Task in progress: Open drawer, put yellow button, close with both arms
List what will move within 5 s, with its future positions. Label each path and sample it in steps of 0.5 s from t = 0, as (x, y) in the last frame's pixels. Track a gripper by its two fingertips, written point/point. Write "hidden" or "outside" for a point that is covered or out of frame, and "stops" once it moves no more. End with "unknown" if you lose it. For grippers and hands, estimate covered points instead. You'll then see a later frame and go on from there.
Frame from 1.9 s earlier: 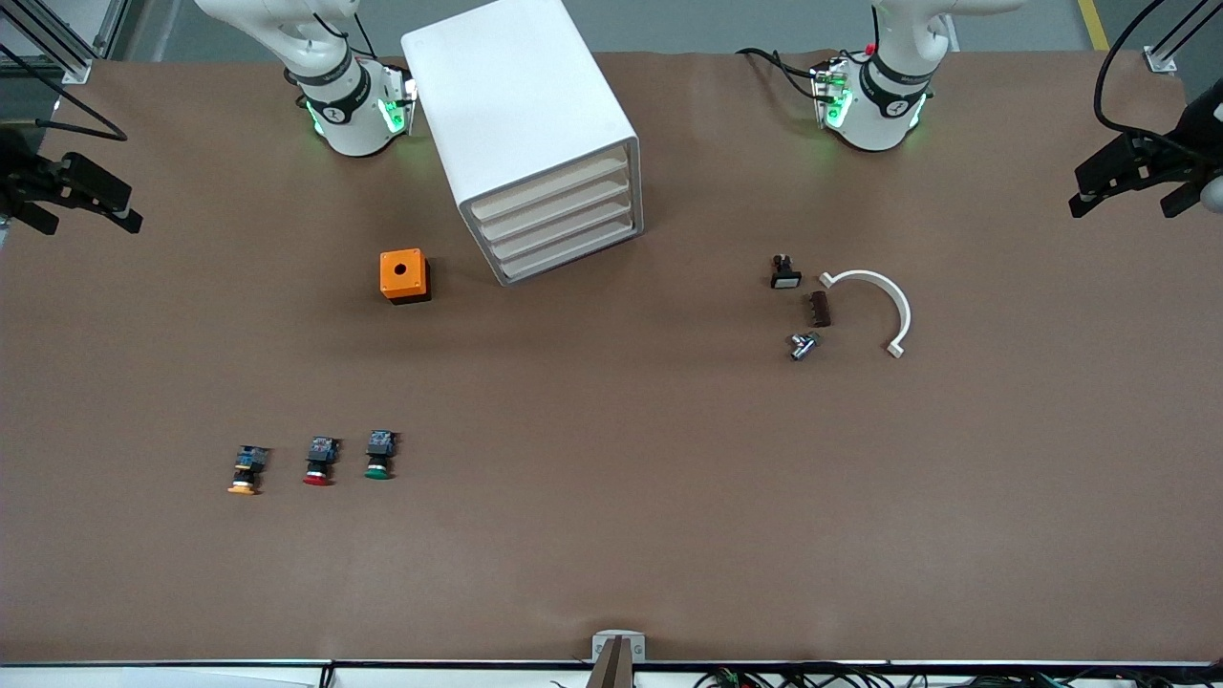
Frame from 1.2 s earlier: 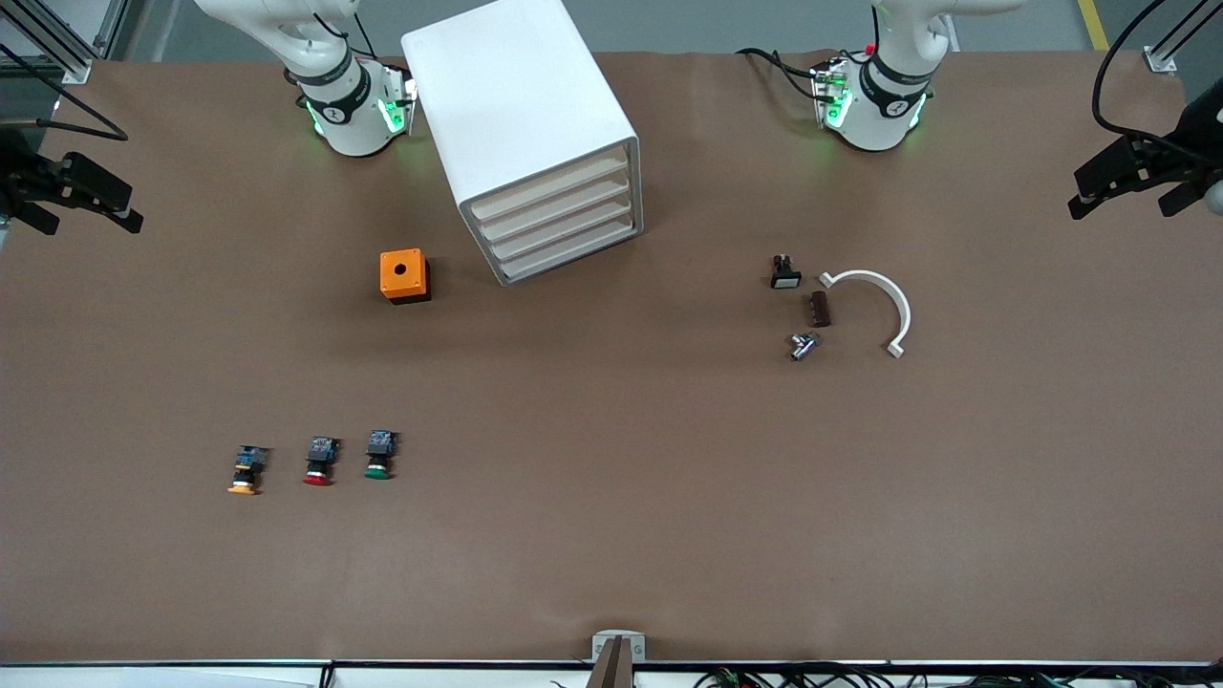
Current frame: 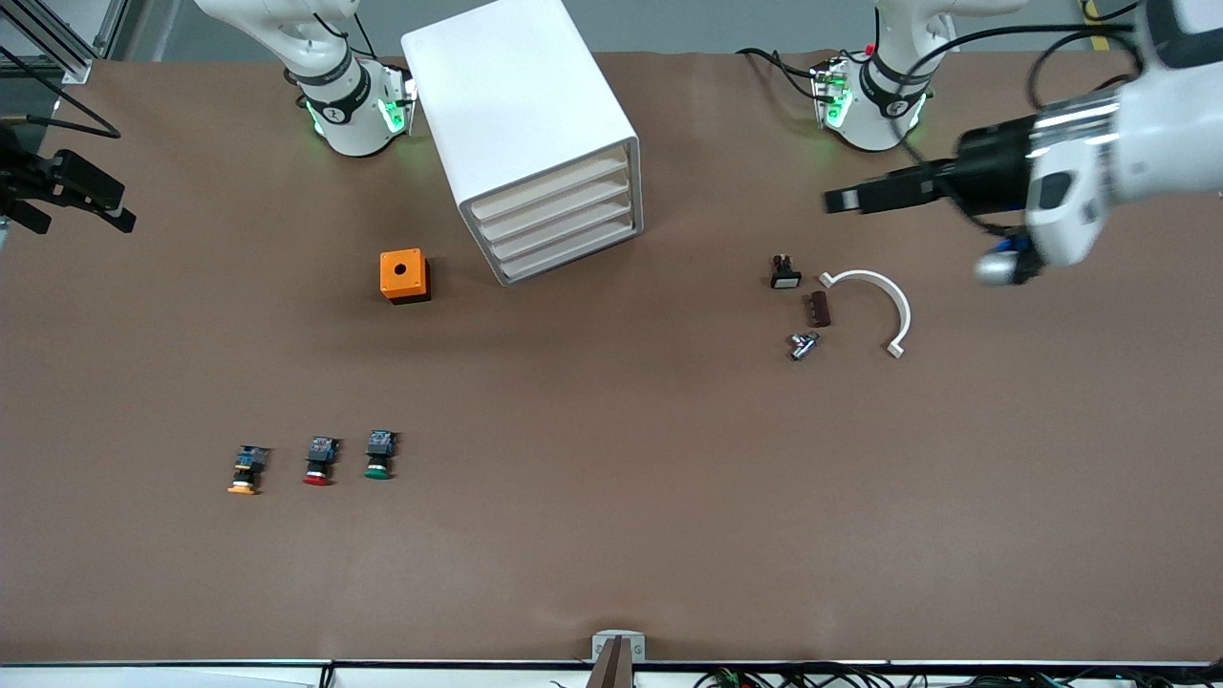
yellow push button: (247, 470) (247, 470) (247, 470) (247, 470) (247, 470) (247, 470) (247, 470) (247, 470) (247, 459) (248, 438) (313, 370)
white drawer: (547, 176) (547, 176) (547, 176) (547, 176) (547, 176) (547, 176) (547, 176) (547, 176) (550, 184) (558, 199) (565, 212)
robot's left gripper: (823, 204)/(862, 190) (682, 234)/(727, 189) (630, 246)/(659, 188) (628, 249)/(633, 201) (602, 200)/(602, 175) (596, 188)/(595, 166) (585, 170)/(584, 158) (580, 157)/(580, 153) (585, 163)/(585, 160) (608, 200)/(607, 197) (631, 238)/(631, 234)
robot's right gripper: (51, 227)/(130, 226) (55, 236)/(133, 236) (116, 316)/(184, 316) (147, 391)/(208, 395) (186, 430)/(241, 434) (212, 450)/(263, 454) (225, 456)/(274, 460) (238, 462)/(271, 464) (244, 460)/(261, 462) (250, 427)/(268, 432) (290, 362)/(308, 371)

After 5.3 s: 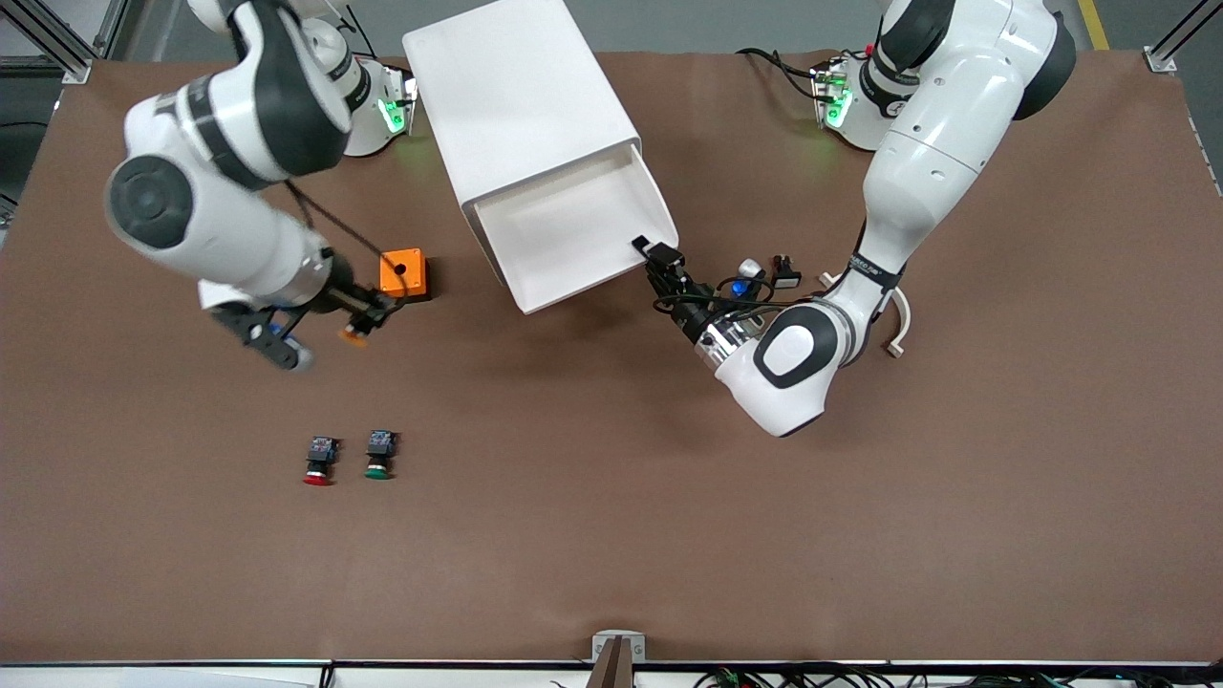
yellow push button: (363, 321) (465, 265) (516, 247) (564, 230) (597, 226) (609, 229) (610, 225) (610, 224) hidden hidden hidden
white drawer: (569, 220) (569, 220) (569, 220) (569, 220) (569, 220) (569, 220) (569, 220) (569, 220) (563, 208) (556, 194) (548, 180)
robot's left gripper: (635, 243)/(635, 238) (637, 278)/(645, 245) (640, 318)/(670, 267) (663, 350)/(701, 306) (699, 378)/(743, 343) (715, 405)/(761, 371) (692, 396)/(739, 360) (629, 347)/(678, 316) (580, 301)/(630, 274) (559, 275)/(608, 249) (541, 250)/(589, 222)
robot's right gripper: (370, 300)/(387, 312) (478, 244)/(493, 259) (548, 221)/(562, 235) (582, 216)/(594, 232) (604, 213)/(615, 228) (605, 212)/(623, 238) (520, 218)/(564, 260) (346, 279)/(409, 306) (172, 311)/(245, 316) (109, 311)/(183, 308) (86, 313)/(164, 310)

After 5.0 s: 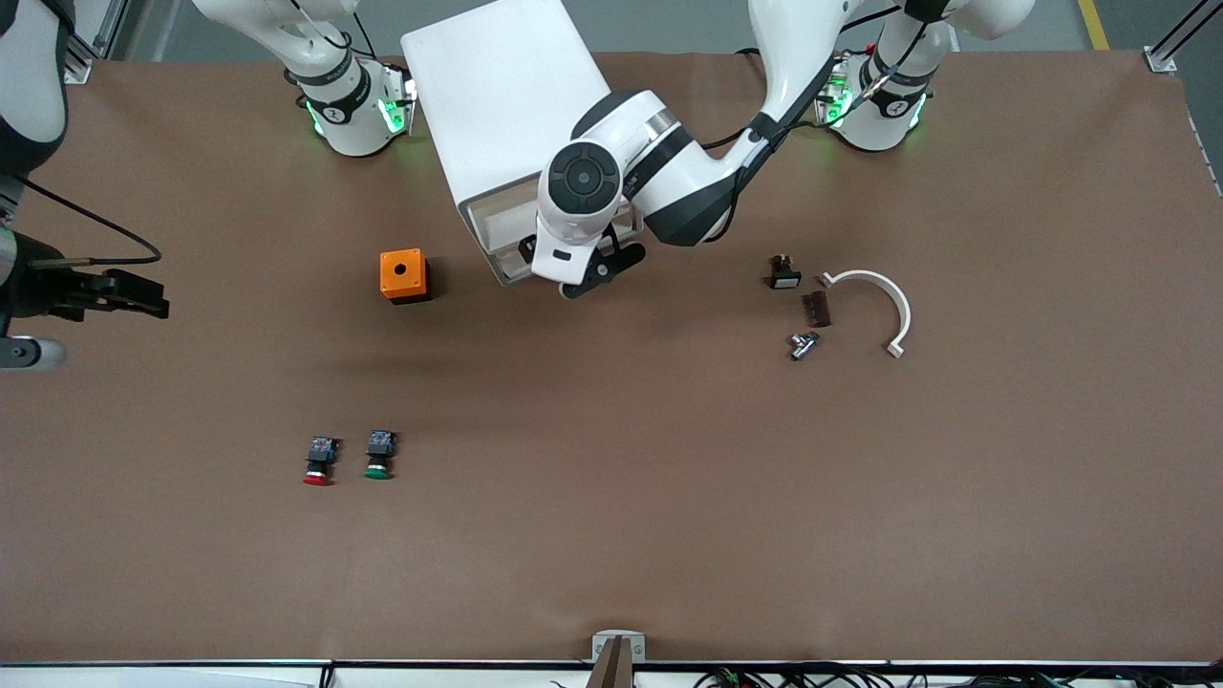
robot's left gripper: (541, 250)/(589, 223) (528, 229)/(574, 201) (520, 221)/(566, 192) (521, 233)/(567, 203) (593, 281)/(645, 245) (857, 228)/(923, 215) (1018, 239)/(1088, 233) (1000, 225)/(1071, 219) (1017, 204)/(1092, 200) (1054, 230)/(1126, 220) (1053, 264)/(1124, 255)
robot's right gripper: (86, 313)/(164, 310) (40, 307)/(119, 309) (28, 291)/(108, 293) (29, 263)/(110, 263) (29, 229)/(110, 229) (45, 234)/(126, 231) (37, 230)/(118, 229) (34, 228)/(114, 228) (23, 227)/(103, 228) stops

